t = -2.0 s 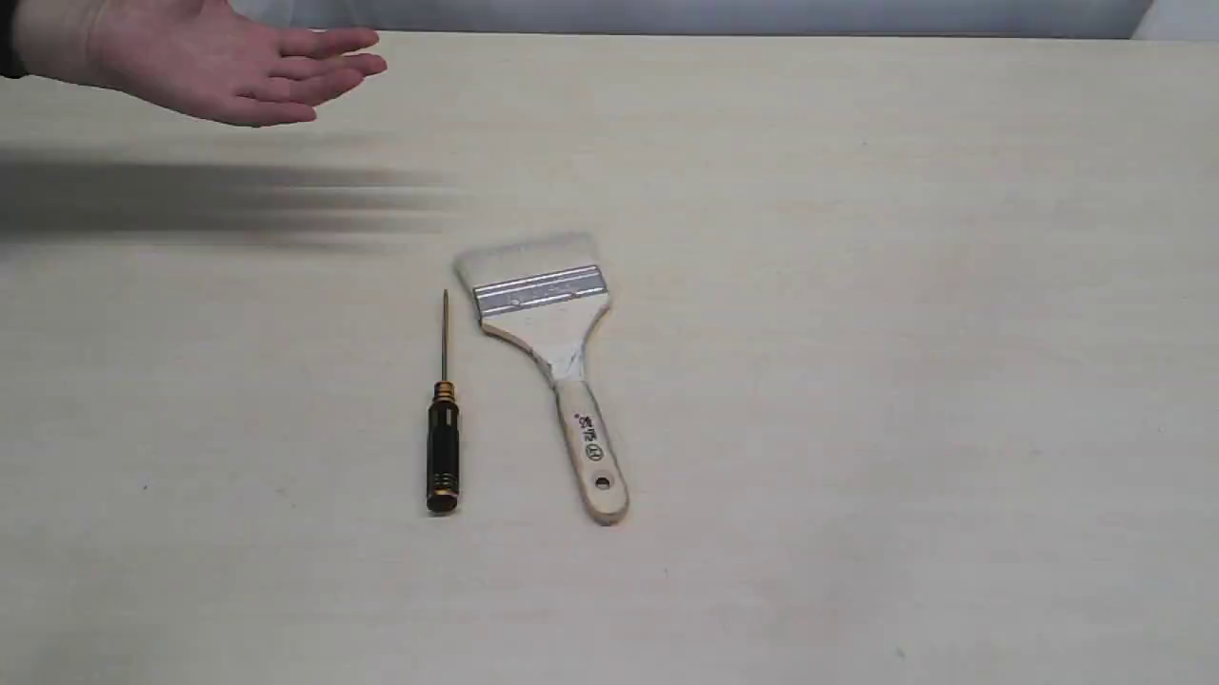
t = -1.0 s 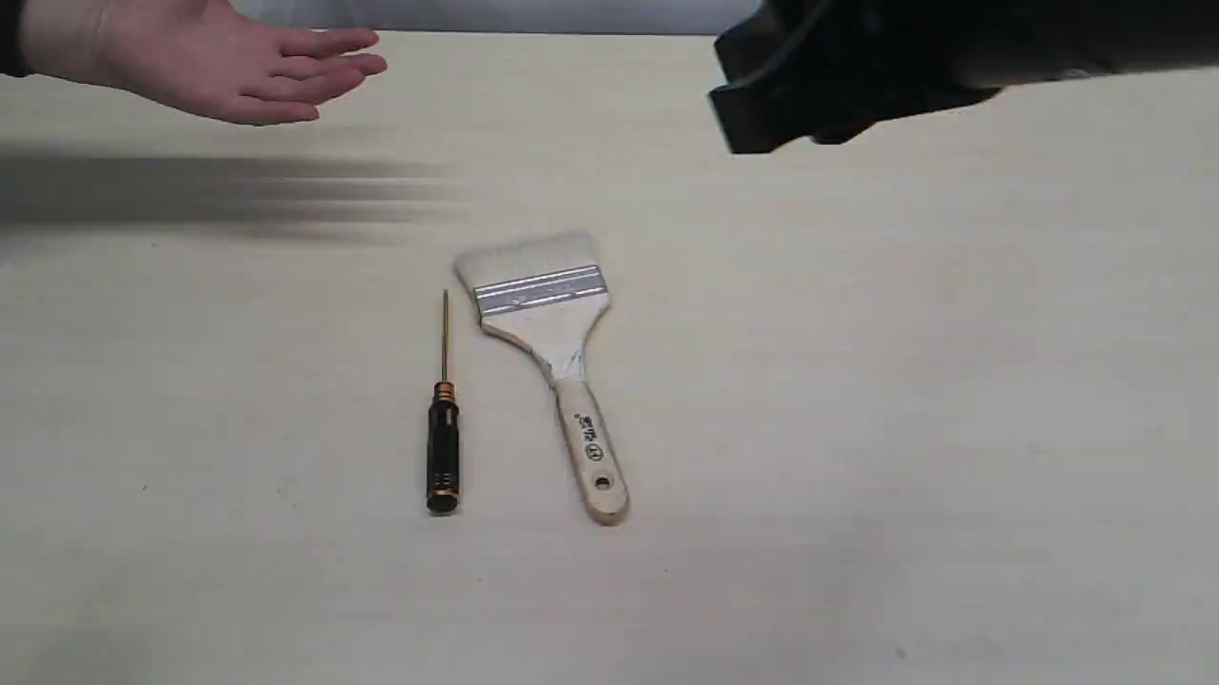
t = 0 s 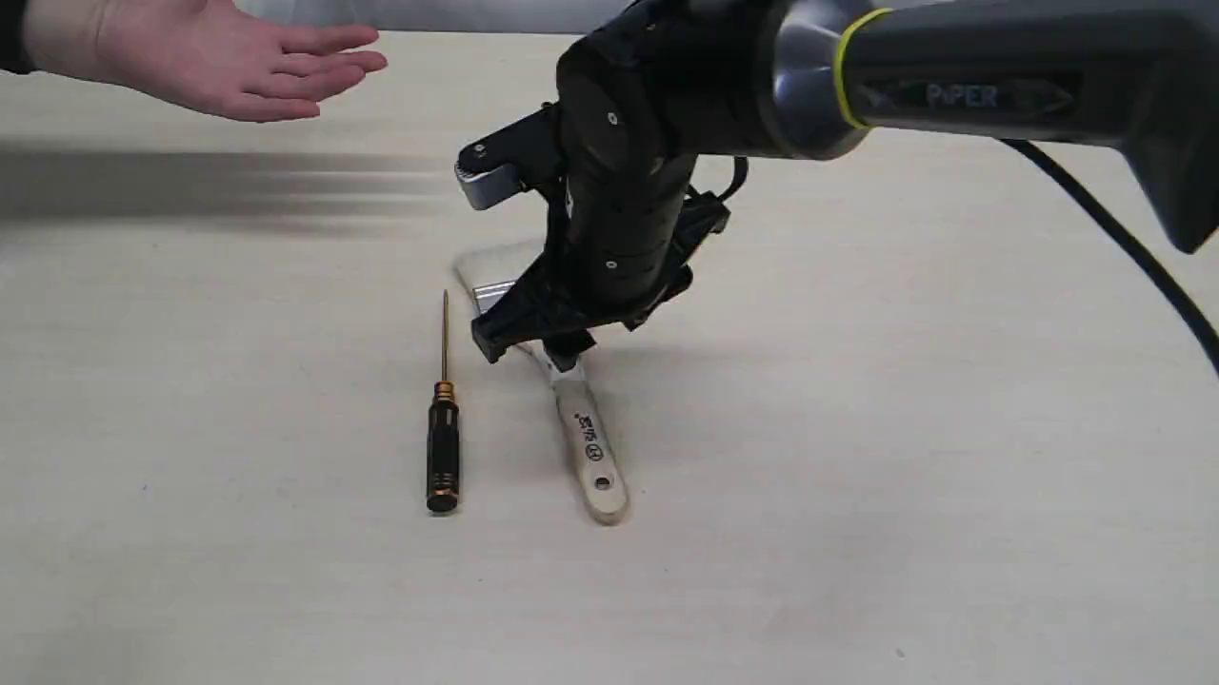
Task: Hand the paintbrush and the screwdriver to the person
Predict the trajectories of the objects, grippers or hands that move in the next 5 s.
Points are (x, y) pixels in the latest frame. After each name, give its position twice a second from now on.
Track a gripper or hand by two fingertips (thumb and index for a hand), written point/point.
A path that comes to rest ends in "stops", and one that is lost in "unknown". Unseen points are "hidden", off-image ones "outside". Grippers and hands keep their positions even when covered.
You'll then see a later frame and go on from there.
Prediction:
wide paintbrush with wooden handle: (552, 356) (551, 355) (544, 349) (506, 288) (352, 71) (271, 121) (23, 244) hidden hidden hidden hidden
black and gold screwdriver: (444, 415) (444, 415) (443, 414) (442, 413) (442, 413) (442, 413) (443, 412) (449, 409) (456, 406) (396, 322) (320, 217)
human hand: (229, 0)/(377, 34) (229, 0)/(378, 44) (233, 0)/(382, 40) (234, 1)/(384, 58) (218, 5)/(377, 96) (182, 14)/(360, 121) (25, 122)/(77, 246) (130, 67)/(227, 163) (234, 11)/(376, 79) (237, 8)/(395, 95) (214, 18)/(382, 135)
robot's right gripper: (555, 363)/(624, 322) (539, 403)/(605, 364) (536, 379)/(580, 355) (527, 331)/(573, 306) (304, 63)/(363, 35) (262, 173)/(330, 134) (348, 239)/(426, 200) (385, 378)/(453, 337) (430, 437)/(483, 401) (384, 445)/(409, 420) (115, 104)/(152, 79)

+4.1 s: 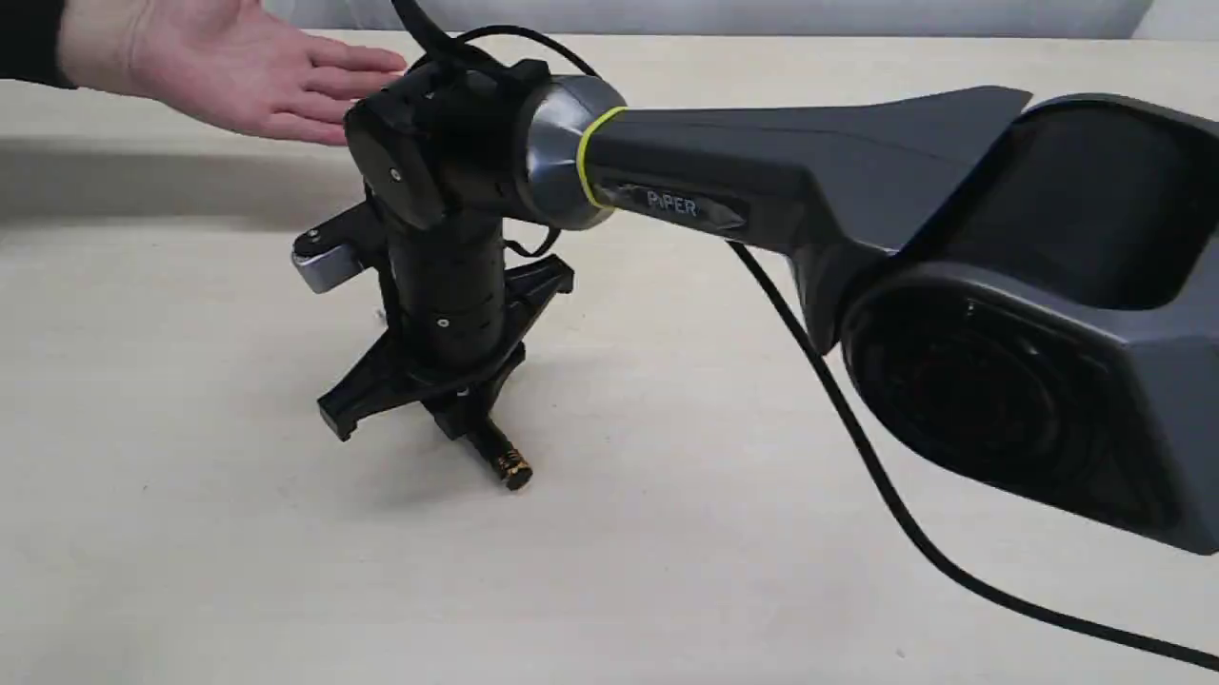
black and gold screwdriver: (457, 405) (381, 301) (305, 196) (223, 129) hidden hidden hidden hidden hidden hidden hidden
human hand: (255, 0)/(406, 63) (232, 10)/(393, 103) (209, 20)/(380, 143) (190, 38)/(328, 202) outside outside outside outside outside outside outside
robot's right gripper: (444, 430)/(476, 409) (300, 392)/(326, 364) (155, 99)/(190, 75) (267, 115)/(295, 94) outside (598, 113)/(607, 108) outside outside outside outside outside

